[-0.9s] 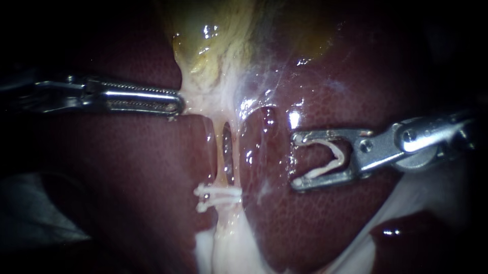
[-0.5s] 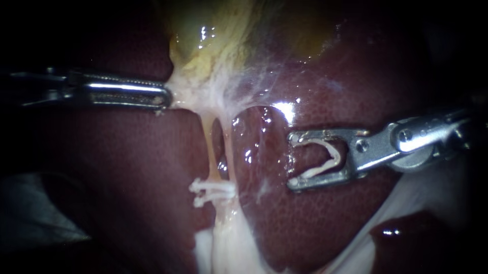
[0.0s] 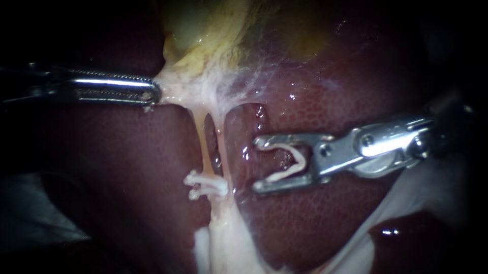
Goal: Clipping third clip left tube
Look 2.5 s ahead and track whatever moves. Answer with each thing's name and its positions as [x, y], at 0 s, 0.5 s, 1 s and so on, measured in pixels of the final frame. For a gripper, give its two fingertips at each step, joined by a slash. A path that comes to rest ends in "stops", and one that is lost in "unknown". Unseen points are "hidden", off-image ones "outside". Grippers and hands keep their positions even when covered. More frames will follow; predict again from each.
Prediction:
white surgical clip: [285, 162] [243, 157] [222, 153] [207, 154] [208, 145] [209, 136]
right gripper: [256, 142]/[255, 188] [217, 139]/[212, 178] [195, 135]/[193, 172] [178, 138]/[178, 174] [179, 132]/[178, 164] [178, 132]/[179, 140]

